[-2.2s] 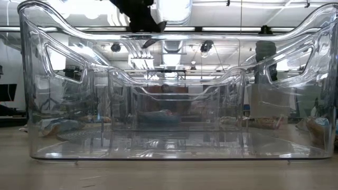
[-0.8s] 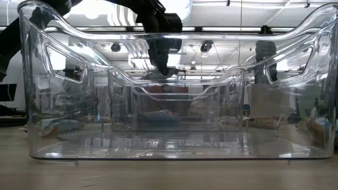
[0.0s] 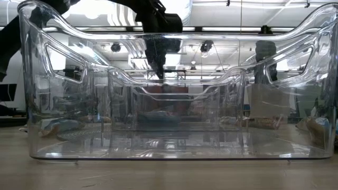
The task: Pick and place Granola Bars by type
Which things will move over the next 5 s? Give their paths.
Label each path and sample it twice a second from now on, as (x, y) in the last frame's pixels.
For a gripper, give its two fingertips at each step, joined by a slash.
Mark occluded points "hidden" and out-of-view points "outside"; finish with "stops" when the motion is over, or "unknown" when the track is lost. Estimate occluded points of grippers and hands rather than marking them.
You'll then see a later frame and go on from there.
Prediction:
robot's left gripper: (160, 74)/(160, 73) (151, 2)/(151, 2) outside outside outside outside stops
robot's right gripper: outside outside outside outside outside outside/(252, 9) (254, 44)/(260, 50) (271, 72)/(277, 76) (269, 99)/(273, 101) (268, 117)/(273, 118) (262, 122)/(267, 124)

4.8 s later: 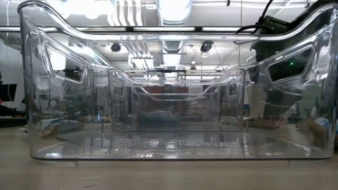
brown Larabar granola bar: (264, 123) (262, 122) (261, 121) (257, 99) (246, 62) (220, 44) (191, 64) (182, 108) (181, 118) stops
robot's right gripper: (264, 121)/(268, 122) (263, 129)/(267, 129) (260, 127)/(262, 127) (259, 108)/(259, 108) (242, 61)/(242, 62) (210, 46)/(211, 47) (188, 66)/(189, 67) (187, 69)/(190, 72) (221, 23)/(220, 29) outside/(256, 4) (281, 6)/(272, 15)

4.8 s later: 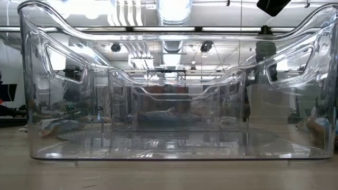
tan-wrapped granola bar: (306, 125) (306, 125) (306, 125) (306, 125) (306, 125) (307, 125) (309, 126) (311, 126) (313, 125) stops
robot's right gripper: (278, 1)/(269, 11) (306, 23)/(291, 31) (312, 35)/(288, 43) (334, 69)/(298, 75) (337, 102)/(300, 104) (330, 123)/(296, 120) (328, 129)/(306, 126) (321, 126)/(314, 126) (319, 125)/(314, 125) (336, 127)/(313, 126) outside/(315, 132)

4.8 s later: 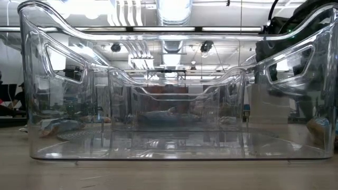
tan-wrapped granola bar: (315, 125) (315, 125) (298, 100) (256, 52) (217, 39) (201, 69) (190, 106) (189, 116) stops
robot's right gripper: outside/(314, 130) (335, 136)/(319, 135) (318, 119)/(310, 119) (270, 68)/(266, 69) (219, 47)/(218, 48) (194, 69)/(194, 70) (197, 77)/(197, 80) (193, 40)/(193, 44) outside outside outside

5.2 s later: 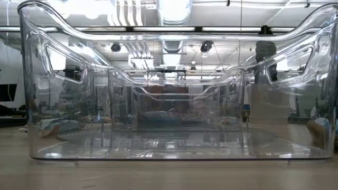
robot's left gripper: outside (131, 22)/(131, 22) (134, 36)/(138, 33) (124, 51)/(131, 47) (127, 76)/(135, 74) (127, 96)/(136, 95) (127, 107)/(136, 107) (130, 109)/(140, 108) (128, 113)/(138, 112) (124, 120)/(134, 120) (125, 122)/(132, 122)

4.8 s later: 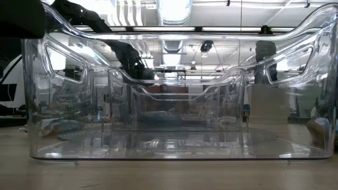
dark-wrapped granola bar: hidden hidden (134, 107) (139, 68) (145, 30) (158, 6) (163, 11) (158, 13) (158, 32) (158, 51) (185, 106)
robot's left gripper: (124, 122)/(133, 122) (127, 122)/(130, 122) (128, 114)/(131, 114) (131, 83)/(133, 83) (150, 39)/(152, 37) (165, 9)/(166, 5) (171, 10)/(172, 6) (166, 9)/(166, 7) (166, 29)/(166, 26) (168, 46)/(168, 44) (166, 49)/(166, 44)

